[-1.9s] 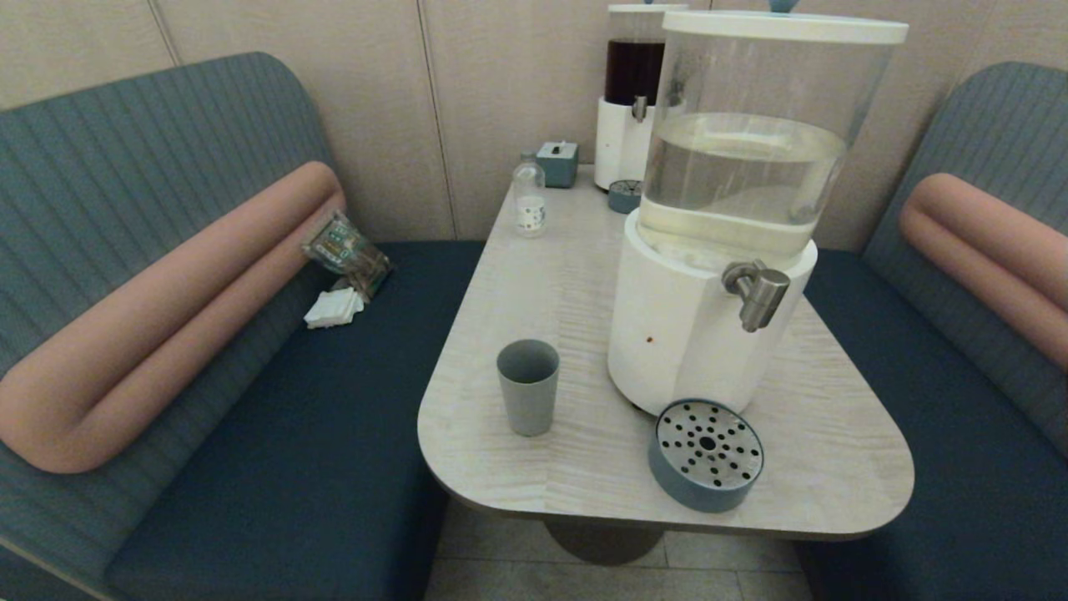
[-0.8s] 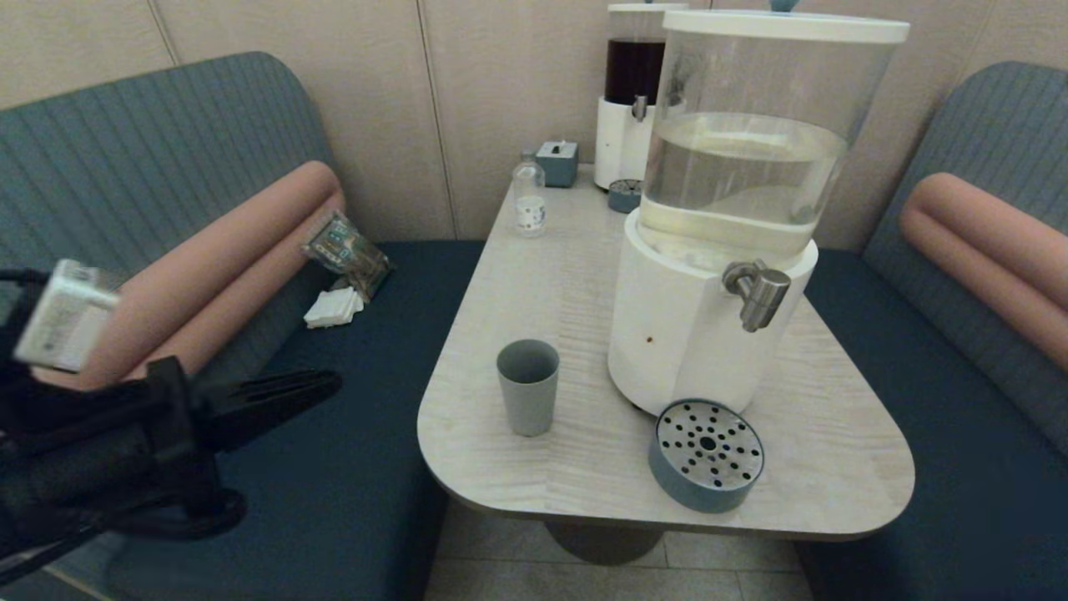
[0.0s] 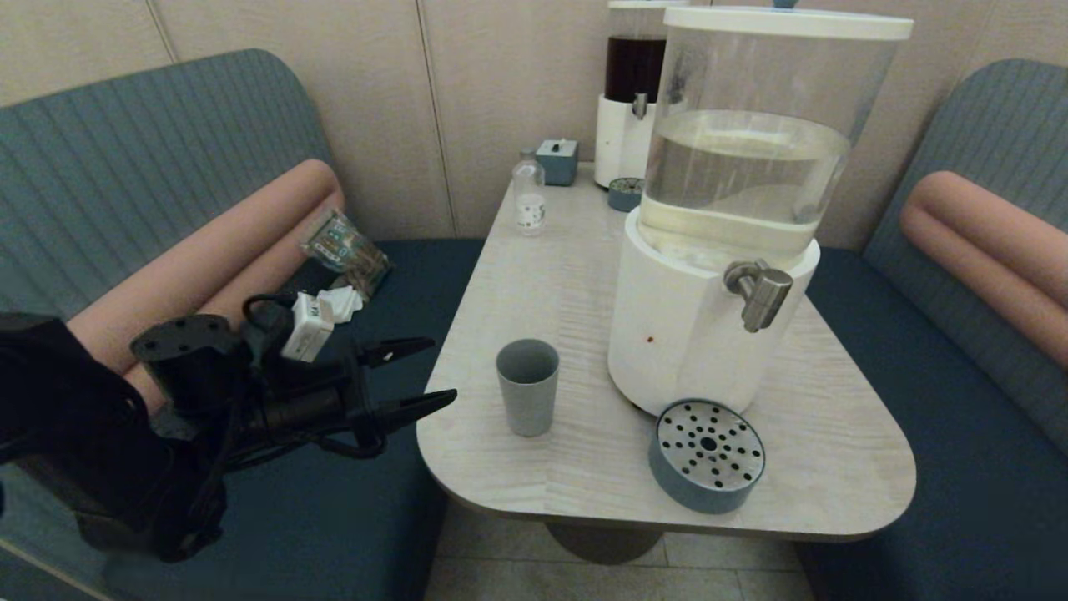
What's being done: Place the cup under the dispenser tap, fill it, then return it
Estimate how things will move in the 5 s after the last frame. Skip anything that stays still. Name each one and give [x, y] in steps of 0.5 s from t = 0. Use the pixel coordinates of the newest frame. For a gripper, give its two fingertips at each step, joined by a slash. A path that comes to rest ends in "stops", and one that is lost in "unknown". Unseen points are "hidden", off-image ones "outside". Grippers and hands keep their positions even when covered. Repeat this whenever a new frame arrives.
grey cup: [529, 387] [529, 387] [529, 387] [528, 384] [528, 370] [570, 368] [612, 366] [674, 354] [699, 392] [713, 404] [726, 411]
robot's left gripper: [426, 336]/[448, 382] [456, 372]/[476, 422] [496, 370]/[517, 422] [512, 359]/[541, 406] [521, 362]/[540, 390] [525, 362]/[544, 391] [604, 354]/[633, 391] [664, 339]/[699, 375] [683, 379]/[716, 415] [696, 404]/[730, 442] [700, 404]/[733, 442]

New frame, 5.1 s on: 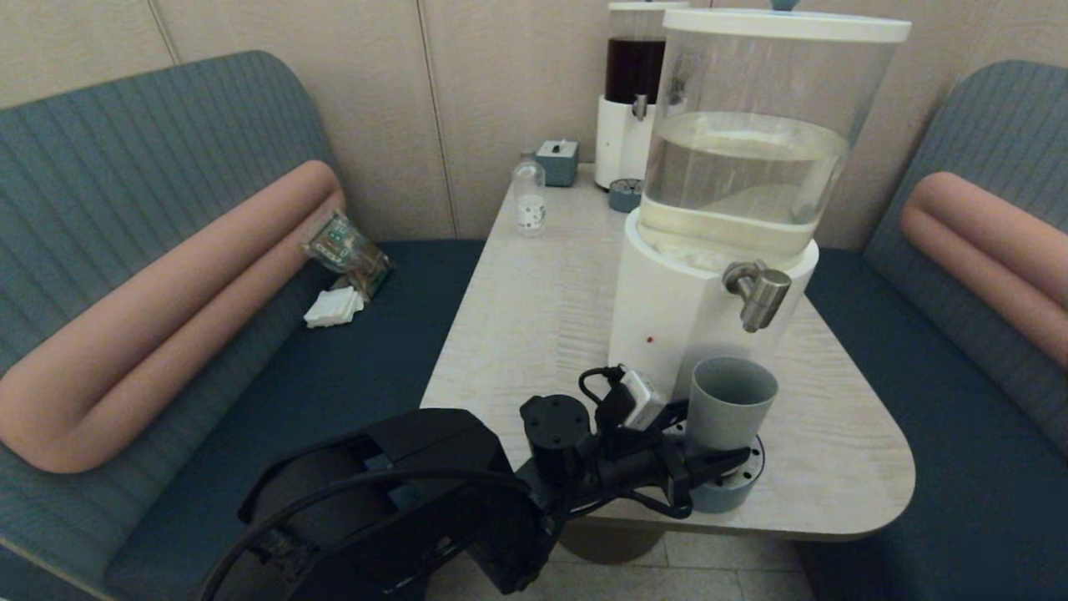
robot's left gripper: [700, 404]/[732, 441] [694, 391]/[727, 426] [687, 388]/[719, 421] [681, 387]/[723, 430] [669, 381]/[721, 432] [624, 397]/[685, 461] [531, 376]/[572, 417] [284, 255]/[286, 255] outside outside outside

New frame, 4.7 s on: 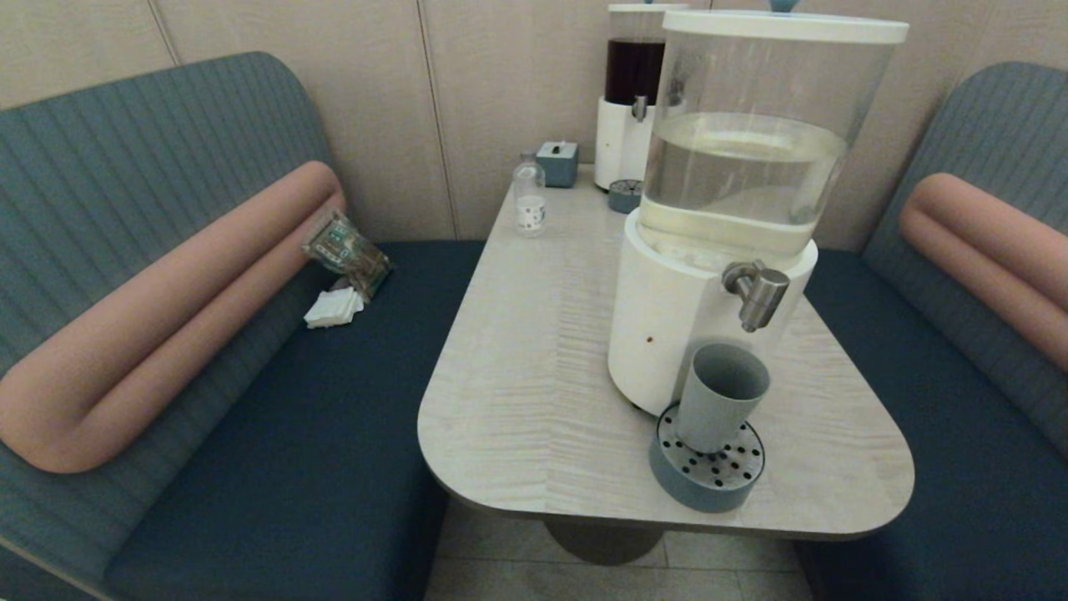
robot's right gripper: outside outside outside outside [895, 214]/[897, 214] [824, 249]/[826, 249] [800, 253]/[801, 253] [773, 255]/[774, 255] [763, 258]/[765, 258] [755, 266]/[757, 266] [742, 263]/[743, 262]

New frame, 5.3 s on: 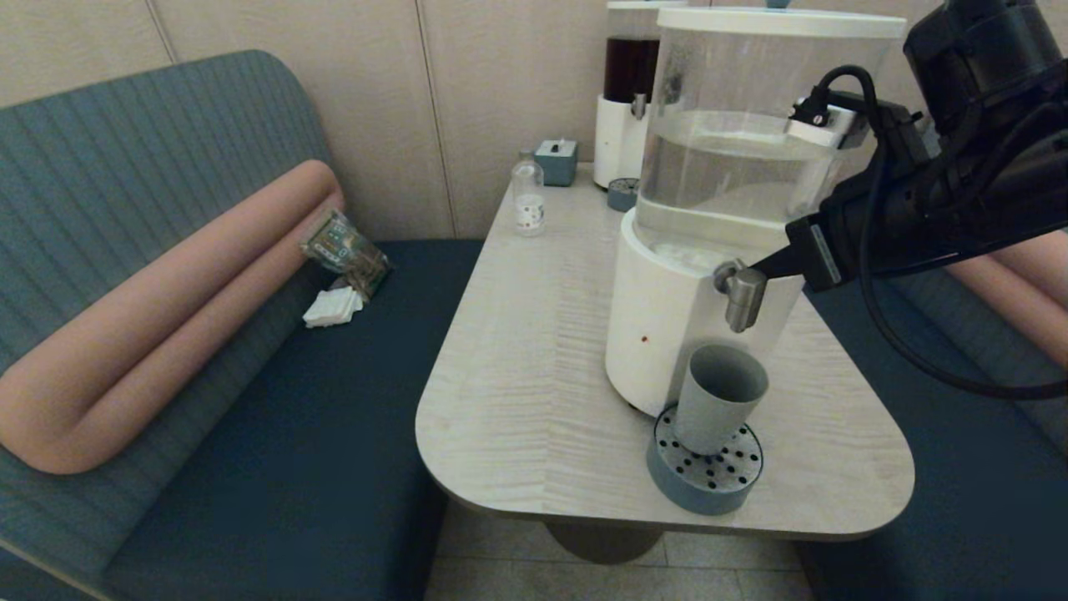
robot's right gripper: [736, 266]/[737, 265] [731, 270]/[733, 269] [730, 270]/[732, 269] [721, 262]/[723, 261] [707, 269]/[709, 268] [706, 269]/[708, 268] [700, 264]/[701, 263] [697, 261]/[698, 260] [696, 237]/[697, 236] [714, 194]/[715, 194] [751, 186]/[753, 185]

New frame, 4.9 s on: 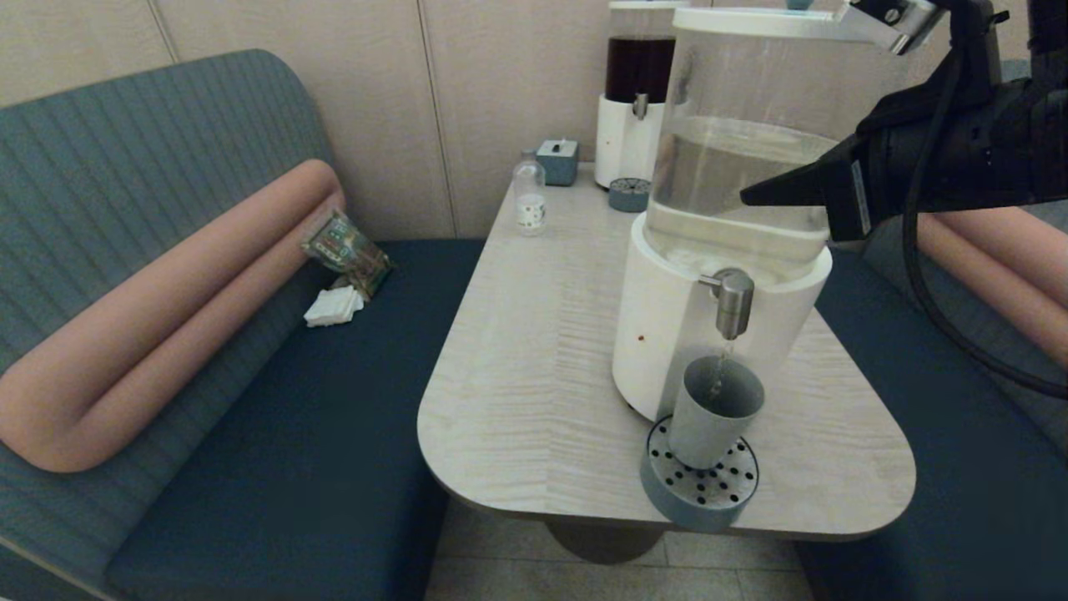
robot's right gripper: [745, 187]/[747, 186] [809, 184]/[811, 183] [1040, 173]/[1043, 172] outside outside outside outside outside outside outside outside

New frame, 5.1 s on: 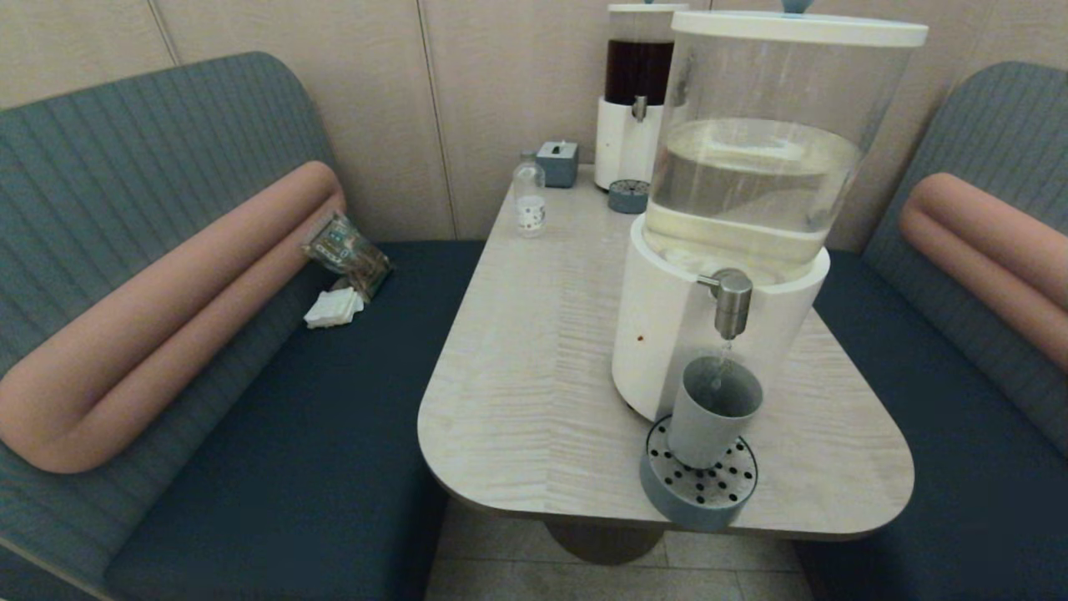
robot's left gripper: outside outside outside outside outside [284, 289]/[285, 289] [436, 215]/[437, 215] [522, 348]/[523, 349] [621, 300]/[623, 301] [679, 282]/[681, 283] [690, 277]/[692, 278]

